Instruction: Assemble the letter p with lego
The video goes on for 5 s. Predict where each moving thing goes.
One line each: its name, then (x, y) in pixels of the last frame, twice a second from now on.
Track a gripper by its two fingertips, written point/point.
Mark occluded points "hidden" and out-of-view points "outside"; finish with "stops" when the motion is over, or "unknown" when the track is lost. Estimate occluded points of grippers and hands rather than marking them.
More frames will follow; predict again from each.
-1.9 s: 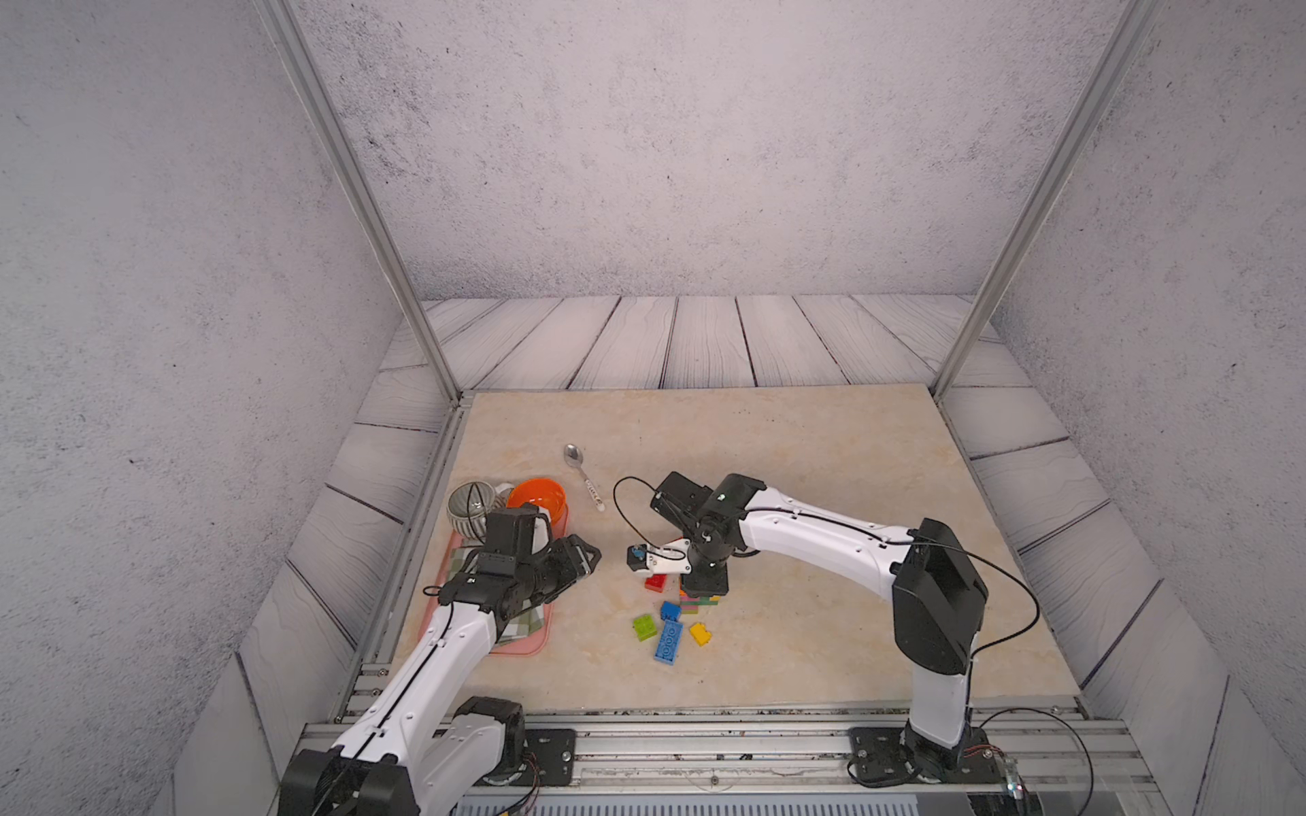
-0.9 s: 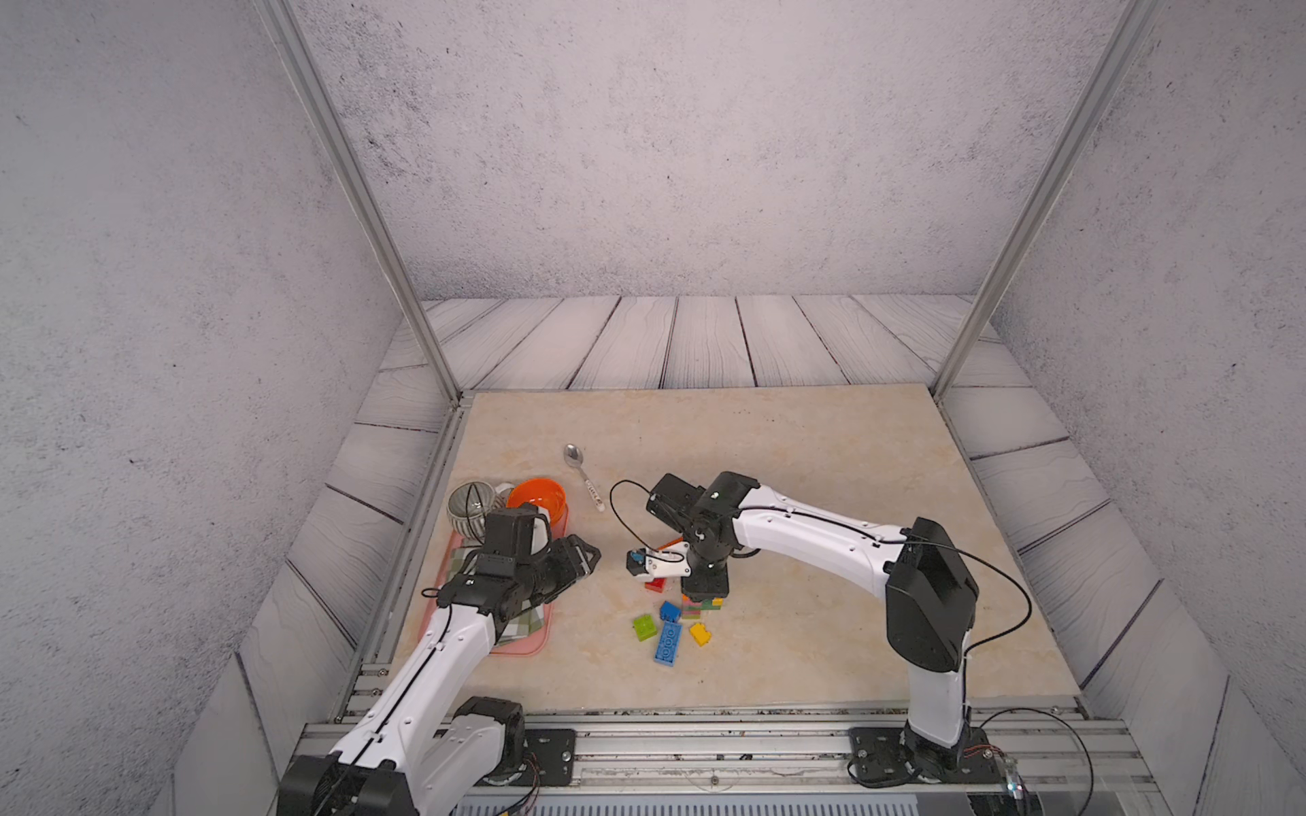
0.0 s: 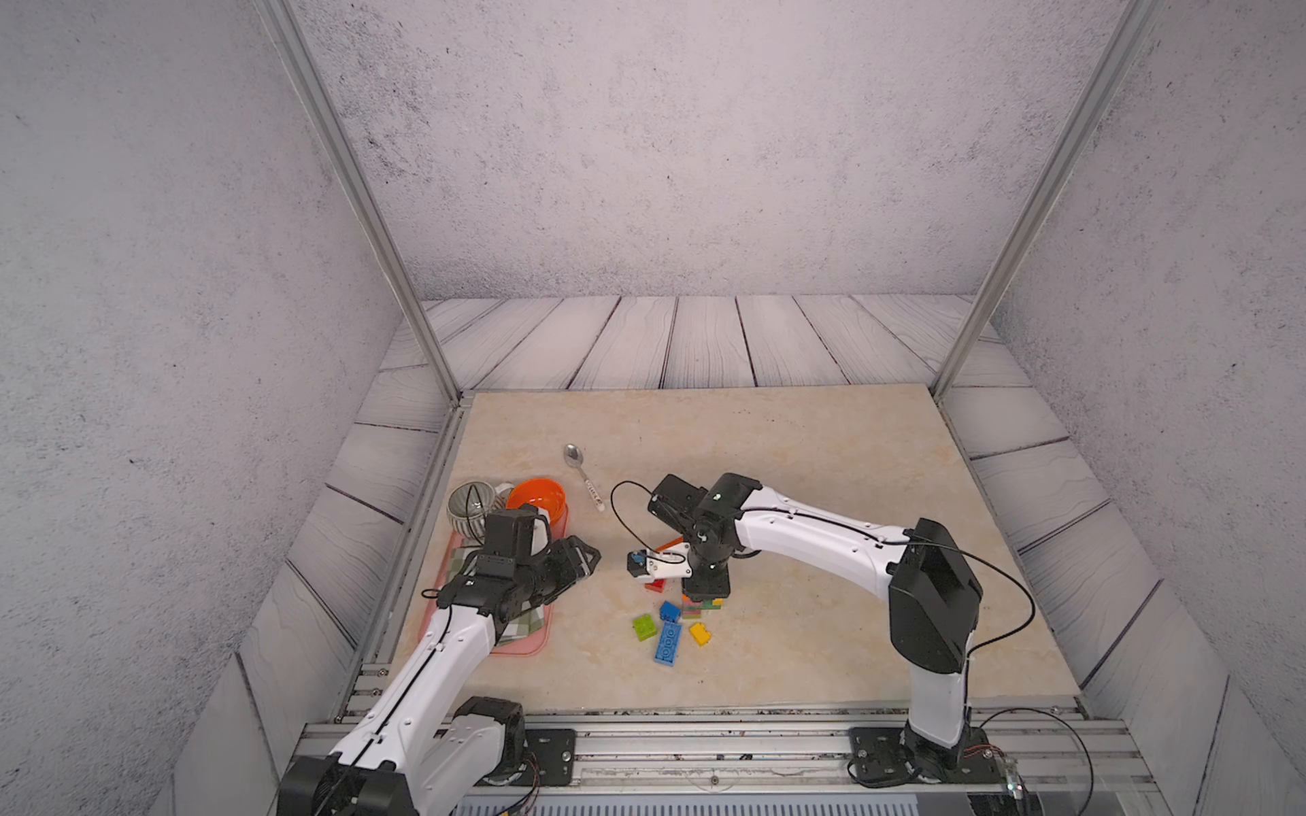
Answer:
multicolored lego assembly: (702, 596) (702, 596) (702, 596) (702, 596) (702, 596) (714, 592) (729, 587) (741, 584) (743, 585) (743, 596) (743, 598)
robot's right gripper: (695, 599)/(694, 582) (699, 600)/(698, 583) (697, 598)/(696, 580) (698, 600)/(697, 582) (695, 602)/(694, 585) (694, 601)/(693, 584) (715, 595)/(714, 579) (741, 574)/(743, 566) (741, 569)/(743, 561) (739, 575)/(741, 568) (743, 564)/(749, 552)

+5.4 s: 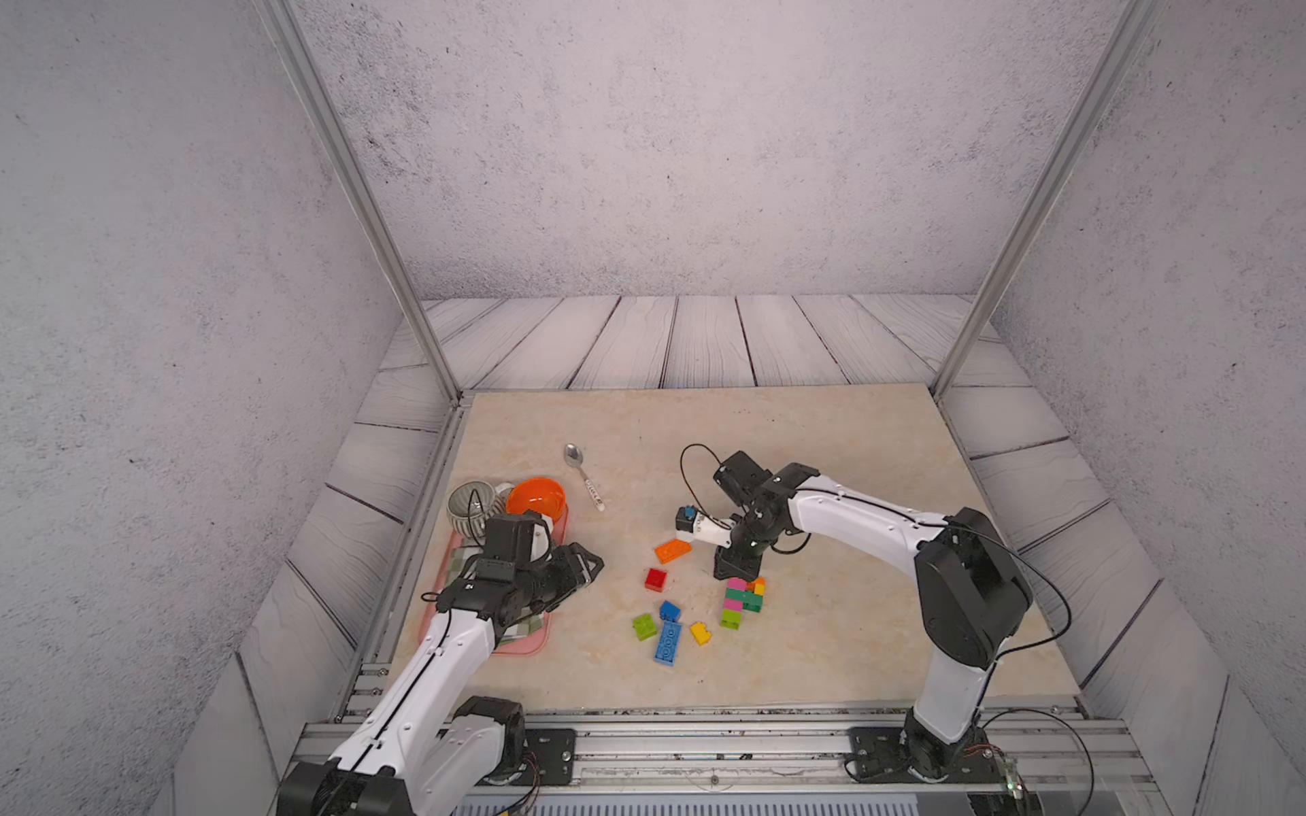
multicolored lego assembly: (743, 600) (759, 606) (774, 613) (787, 616) stops
small dark blue brick: (669, 612) (669, 612) (669, 612) (669, 612) (669, 612) (669, 612) (669, 612) hidden hidden hidden (700, 593)
robot's left gripper: (579, 580)/(602, 563) (575, 586)/(598, 569) (574, 587)/(598, 570) (578, 593)/(602, 577) (601, 595)/(635, 583) (619, 591)/(656, 587) (609, 612)/(643, 608) (582, 617)/(615, 605) (585, 616)/(617, 604) stops
robot's right gripper: (717, 576)/(719, 572) (714, 597)/(715, 593) (740, 615)/(741, 609) (752, 620)/(755, 609) (726, 563)/(744, 542) (736, 572)/(767, 547) (717, 596)/(744, 575) (669, 619)/(690, 594) (667, 619)/(678, 605) (681, 604)/(689, 597) (686, 606)/(693, 605)

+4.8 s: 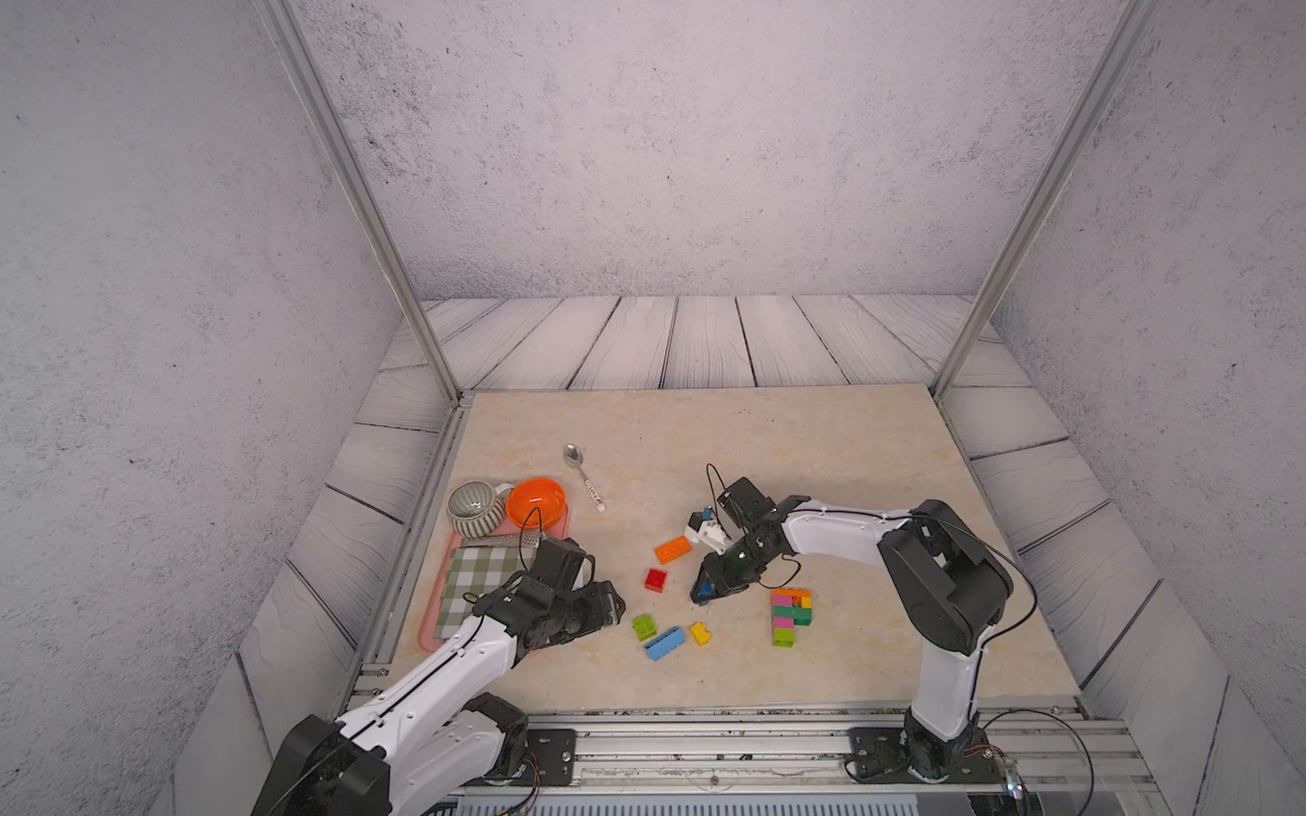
robot's left gripper: (593, 618)/(623, 606) (594, 619)/(625, 608) (597, 620)/(627, 610) (605, 624)/(635, 614) (624, 623)/(653, 614) (639, 627)/(669, 617) (575, 599)/(610, 582) (553, 602)/(591, 580) stops
robot's right gripper: (693, 600)/(700, 598) (686, 605)/(699, 601) (704, 595)/(723, 588) (713, 586)/(733, 577) (705, 566)/(727, 554) (712, 567)/(740, 556) (663, 600)/(698, 585) (639, 621)/(673, 609) (637, 625)/(664, 616) (638, 629)/(664, 620) (650, 618)/(667, 611)

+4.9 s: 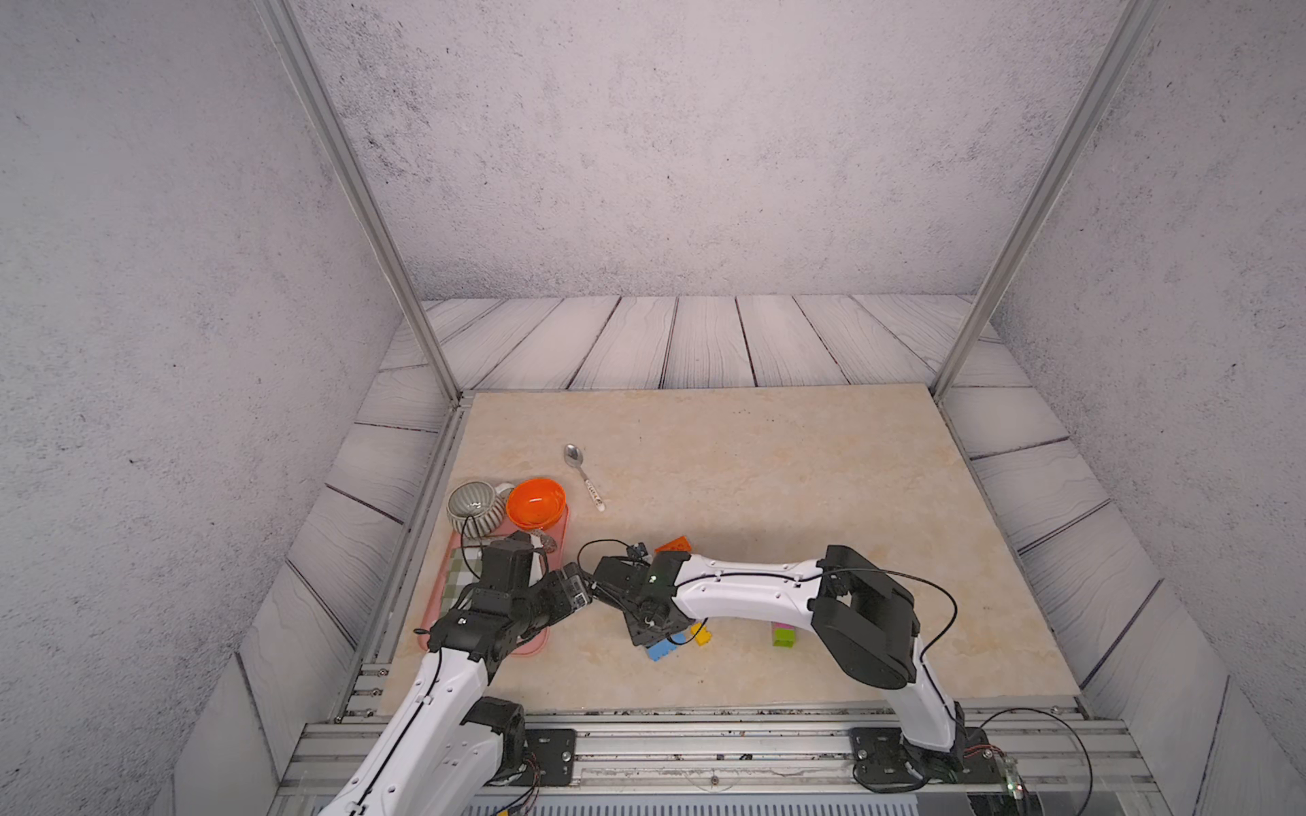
robot's left gripper: (557, 603)/(594, 581) (583, 585)/(617, 565) (609, 564)/(650, 551) (601, 556)/(643, 545) stops
robot's right gripper: (647, 625)/(664, 618) (681, 575)/(698, 564) (707, 574)/(721, 563) (700, 575)/(714, 565) (697, 575)/(712, 566) (698, 581)/(713, 572) (694, 583)/(709, 574) (685, 582)/(700, 573) (697, 594)/(713, 586) (700, 615)/(731, 602) (689, 621)/(721, 610)

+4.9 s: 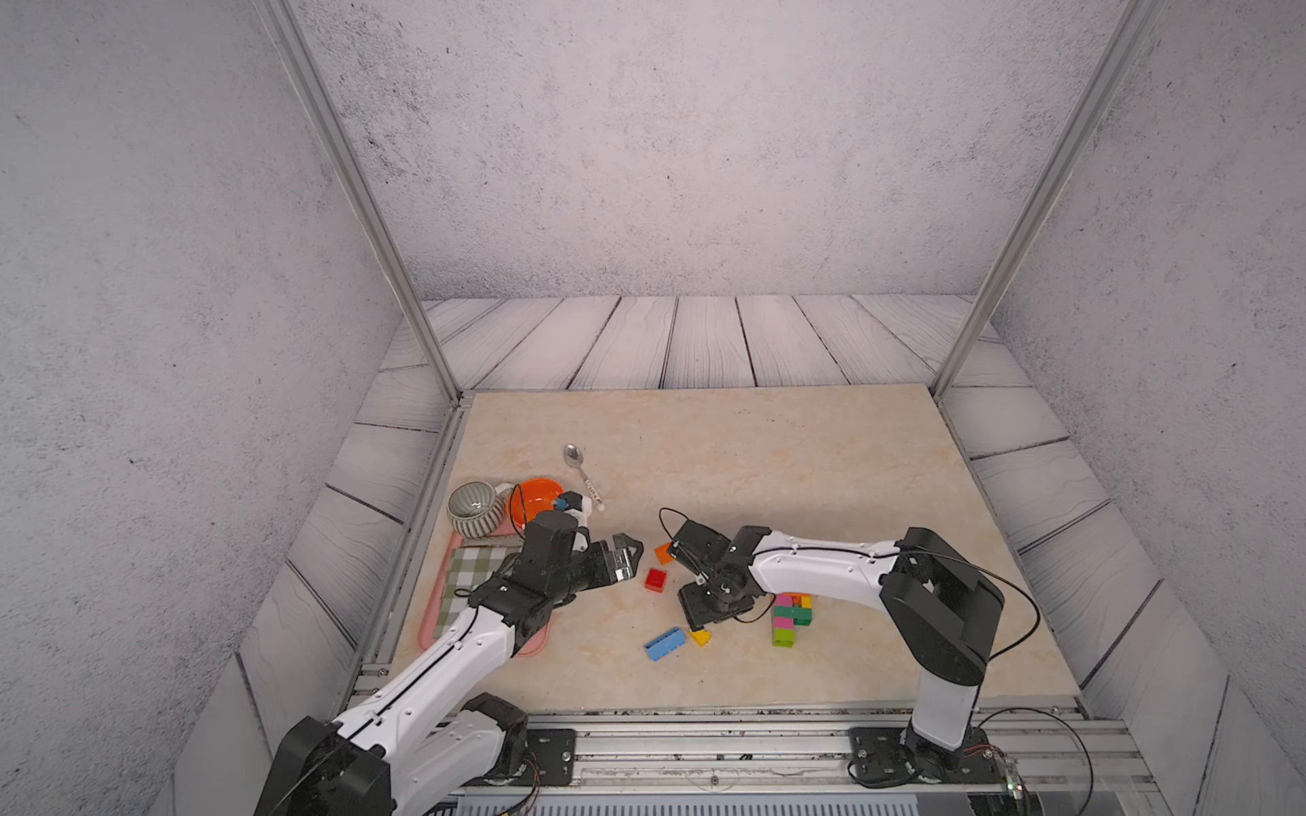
robot's left gripper: (598, 557)/(641, 547) (606, 570)/(649, 560) (614, 617)/(659, 619) (639, 628)/(685, 649) (648, 634)/(682, 651) (659, 636)/(678, 642) (668, 626)/(680, 624) (676, 616)/(686, 611) (635, 622)/(664, 608) (571, 604)/(615, 580) (556, 593)/(596, 566)
robot's right gripper: (689, 619)/(721, 608) (689, 608)/(721, 597) (720, 606)/(751, 595) (737, 607)/(767, 599) (744, 609)/(773, 602) (744, 611)/(772, 604) (744, 609)/(771, 603) (742, 612)/(769, 606) (740, 612)/(766, 606) (685, 605)/(717, 594) (649, 607)/(685, 595)

